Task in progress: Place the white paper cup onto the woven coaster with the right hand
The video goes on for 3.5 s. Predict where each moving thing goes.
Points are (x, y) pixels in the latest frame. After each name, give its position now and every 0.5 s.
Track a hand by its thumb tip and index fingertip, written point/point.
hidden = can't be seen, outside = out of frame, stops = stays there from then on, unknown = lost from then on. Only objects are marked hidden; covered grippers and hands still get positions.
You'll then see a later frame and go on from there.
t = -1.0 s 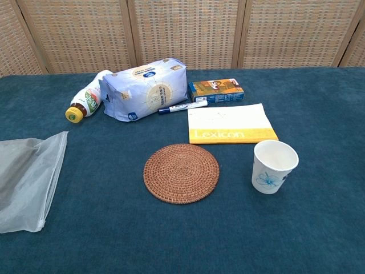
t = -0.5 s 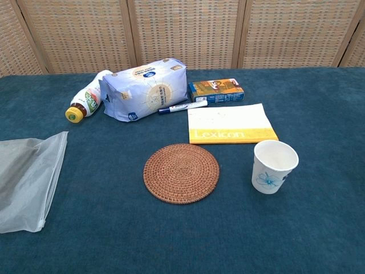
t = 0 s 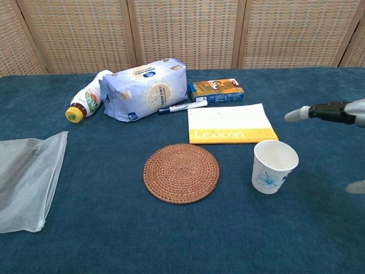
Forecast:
white paper cup: (273, 166) (273, 166) (271, 167) (230, 141) (182, 154) (179, 150) stops
right robot hand: (347, 189)/(286, 118) (294, 189)/(240, 134) (276, 183)/(249, 155) (234, 158)/(212, 127) (186, 167)/(168, 132) (186, 169)/(155, 119) (217, 139)/(177, 83) (335, 108)/(297, 33)

